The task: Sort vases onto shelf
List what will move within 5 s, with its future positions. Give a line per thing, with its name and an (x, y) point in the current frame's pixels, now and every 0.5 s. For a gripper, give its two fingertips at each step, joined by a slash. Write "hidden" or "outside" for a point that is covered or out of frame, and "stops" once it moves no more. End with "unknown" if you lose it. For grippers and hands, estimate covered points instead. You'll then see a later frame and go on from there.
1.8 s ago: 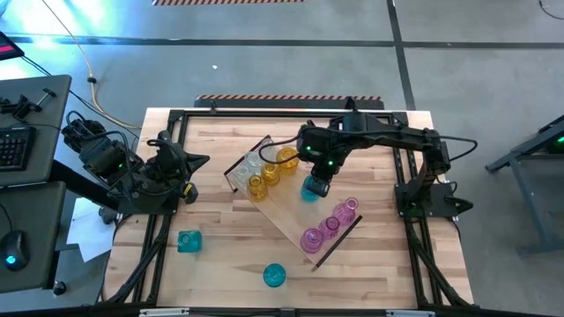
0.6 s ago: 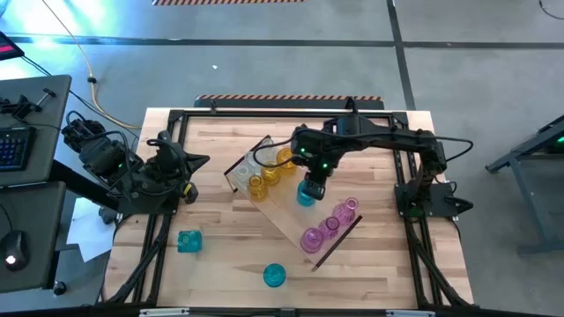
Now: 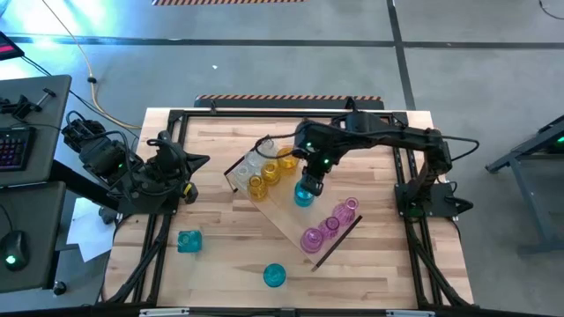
teal square glass vase: (189, 241) (189, 241) (189, 241) (189, 241) (189, 241) (189, 240) (189, 238) (189, 238) (189, 237) (200, 238) (214, 239)
robot's left gripper: (210, 157)/(210, 157) (211, 164)/(211, 164) (198, 199)/(198, 199) (185, 210)/(187, 220) (182, 228)/(185, 245) (181, 226)/(185, 243) (182, 227)/(186, 243) (180, 217)/(185, 233) (181, 218)/(186, 233) (182, 229)/(184, 234) (183, 238)/(184, 240)
robot's right gripper: (302, 182)/(304, 178) (291, 159)/(292, 155) (290, 171)/(292, 167) (308, 185)/(309, 180) (326, 193)/(327, 187) (326, 187)/(327, 182) stops

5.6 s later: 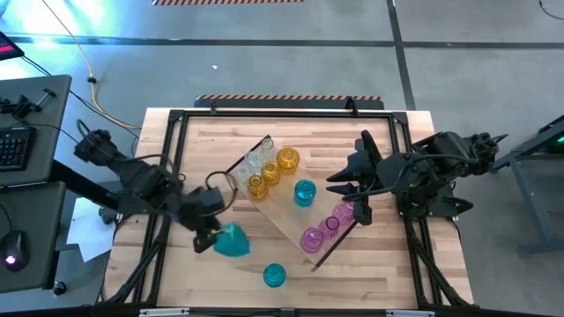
teal square glass vase: (230, 240) (261, 221) (275, 212) (277, 213) (278, 215) (279, 217) (276, 208) (276, 207) (279, 206) stops
robot's left gripper: (221, 228)/(221, 230) (255, 208)/(256, 211) (268, 199)/(268, 202) (268, 198)/(269, 201) (269, 196)/(270, 198) (273, 202)/(273, 205) (270, 192)/(271, 194) (271, 195)/(272, 198) (275, 194)/(276, 199) (280, 193)/(281, 198) (286, 192)/(287, 197)
robot's right gripper: (327, 188)/(327, 182) (331, 191)/(332, 185) (341, 197)/(342, 191) (341, 196)/(342, 190) (340, 194)/(341, 189) stops

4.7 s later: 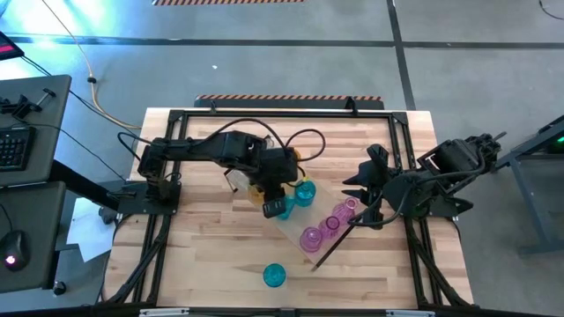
robot's left gripper: (282, 194)/(283, 199) (289, 187)/(289, 193) (267, 198)/(267, 199) (273, 201)/(273, 201) (273, 200)/(273, 200) (276, 200)/(276, 200) (278, 201)/(278, 201) (270, 203)/(270, 203) (249, 189)/(249, 189) (223, 187)/(223, 187) (269, 230)/(269, 230)
robot's right gripper: (343, 191)/(344, 185) (343, 191)/(344, 185) (344, 194)/(345, 188) (345, 196)/(345, 190) (348, 200)/(349, 194) (348, 200)/(348, 194) (347, 200)/(348, 194) (346, 196)/(347, 190) (351, 196)/(353, 190) (355, 193)/(357, 188) (362, 178)/(364, 173)

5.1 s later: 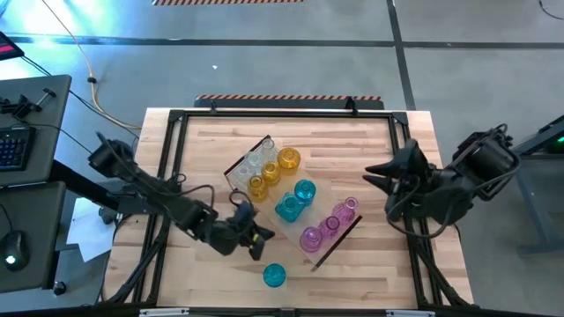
robot's left gripper: (274, 233)/(274, 233) (286, 225)/(286, 225) (288, 219)/(288, 219) (290, 216)/(290, 216) (291, 214)/(291, 214) (286, 216)/(286, 216) (251, 179)/(251, 179) (212, 148)/(212, 148) (190, 128)/(190, 128) stops
robot's right gripper: (363, 177)/(365, 171) (364, 176)/(366, 171) (363, 176)/(365, 171) (362, 177)/(364, 172) (359, 179)/(362, 174) (359, 179)/(362, 174) (336, 157)/(338, 154) (306, 125)/(306, 125) (305, 122)/(305, 122) (306, 131)/(306, 131) (298, 120)/(298, 120)

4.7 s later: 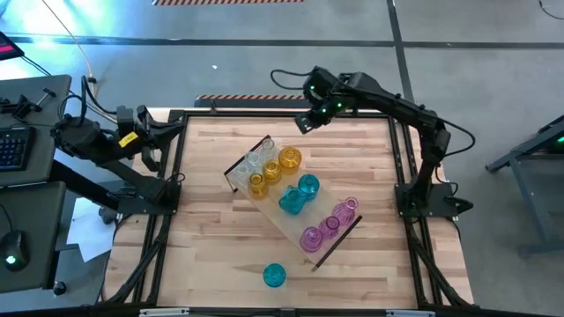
robot's left gripper: (187, 127)/(187, 127) (188, 127)/(188, 127) (192, 138)/(192, 138) (194, 156)/(194, 156) (199, 195)/(199, 195) (203, 206)/(203, 206) (198, 202)/(198, 202) stops
robot's right gripper: (307, 126)/(307, 126) (293, 127)/(293, 127) (289, 167)/(289, 167) (253, 219)/(253, 219) (247, 258)/(247, 258) (277, 297)/(277, 297) outside outside (283, 295)/(283, 295) (278, 301)/(278, 301) (271, 299)/(271, 299)

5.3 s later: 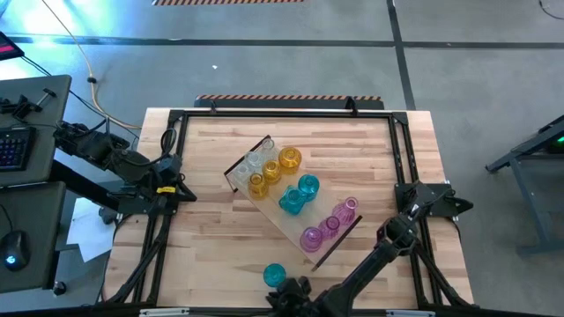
teal round glass vase: (274, 275) (274, 275) (273, 273) (269, 271) (266, 268) (261, 264) (256, 262) stops
robot's left gripper: (197, 200)/(197, 200) (197, 200)/(197, 200) (197, 200)/(197, 200) (197, 200)/(197, 200) (197, 200)/(197, 200) (197, 200)/(197, 200) (197, 200)/(197, 200) (195, 205)/(195, 205) (211, 228)/(211, 228) (233, 235)/(233, 235) (253, 251)/(253, 251)
robot's right gripper: (266, 297)/(267, 295) (265, 297)/(274, 289) (268, 283)/(277, 275) (267, 279)/(276, 271) (264, 272)/(273, 265) (255, 268)/(264, 260) (247, 263)/(255, 255) (244, 259)/(253, 251) (244, 246)/(254, 236) (285, 201)/(291, 193) (345, 171)/(346, 170)

